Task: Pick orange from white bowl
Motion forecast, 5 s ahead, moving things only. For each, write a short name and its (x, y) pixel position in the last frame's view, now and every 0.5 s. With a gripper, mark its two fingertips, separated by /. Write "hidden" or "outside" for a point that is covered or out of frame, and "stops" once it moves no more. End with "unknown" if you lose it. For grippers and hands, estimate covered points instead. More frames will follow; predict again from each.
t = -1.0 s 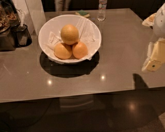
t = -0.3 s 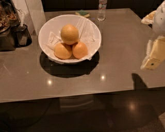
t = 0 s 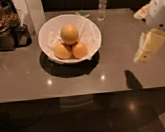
white robot gripper with yellow fingers: (134, 61)/(134, 16) (123, 51)/(121, 8) (112, 48)/(110, 8) (102, 48)/(99, 12) (92, 48)/(88, 16) (85, 47)/(82, 17) (77, 45)/(76, 17) (72, 48)/(71, 22) (69, 49)/(68, 26) (68, 47)/(68, 27) (67, 45)/(67, 28)

